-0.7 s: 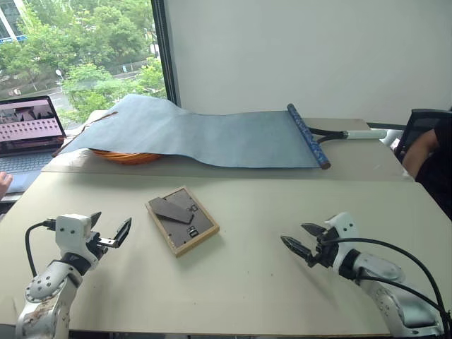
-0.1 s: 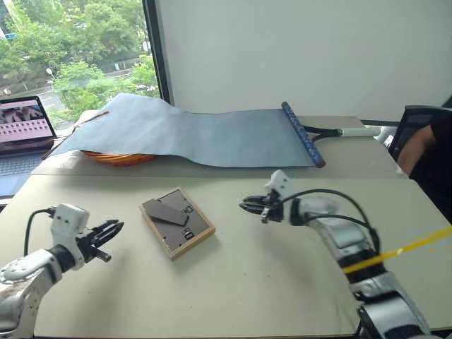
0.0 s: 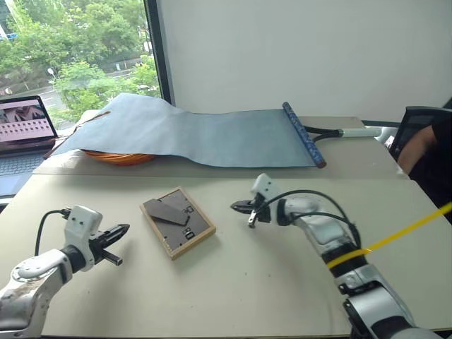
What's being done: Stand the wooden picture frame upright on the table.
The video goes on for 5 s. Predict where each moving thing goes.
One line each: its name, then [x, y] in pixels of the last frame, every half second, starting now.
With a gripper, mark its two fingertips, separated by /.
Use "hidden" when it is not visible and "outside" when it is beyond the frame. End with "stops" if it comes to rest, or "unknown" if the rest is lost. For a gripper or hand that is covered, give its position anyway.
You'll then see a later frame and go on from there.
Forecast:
wooden picture frame: [177, 222] [182, 228] [186, 234] [193, 237] [194, 237] [190, 238] [189, 238] [190, 236] [185, 227] [192, 216] [200, 204]
left gripper: [128, 225]/[130, 226] [135, 231]/[138, 233] [143, 238]/[145, 240] [155, 240]/[157, 242] [167, 233]/[168, 235] [153, 232]/[154, 234] [165, 242]/[164, 245] [185, 255]/[182, 259] [193, 254]/[188, 258] [198, 244]/[193, 248] [204, 234]/[198, 237]
right gripper: [230, 207]/[232, 205] [233, 217]/[234, 214] [236, 226]/[237, 224] [233, 239]/[235, 237] [221, 252]/[222, 249] [239, 240]/[240, 238] [237, 240]/[238, 238] [228, 245]/[230, 243] [231, 240]/[233, 235] [231, 229]/[234, 215] [231, 219]/[235, 194]

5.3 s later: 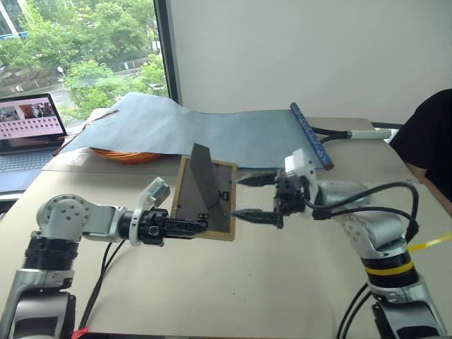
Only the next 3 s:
wooden picture frame: [204, 197] [204, 196] [207, 199] [210, 201] [250, 150] [247, 177] [241, 182]
left gripper: [208, 228]/[201, 230] [203, 228]/[197, 229] [202, 231]/[196, 229] [201, 234]/[196, 230] [152, 191]/[143, 184] [167, 198]/[154, 189] [173, 204]/[160, 194]
right gripper: [231, 213]/[235, 182] [242, 195]/[249, 177] [236, 187]/[241, 185] [229, 178]/[232, 192] [249, 180]/[258, 172] [244, 200]/[249, 197] [237, 212]/[243, 209]

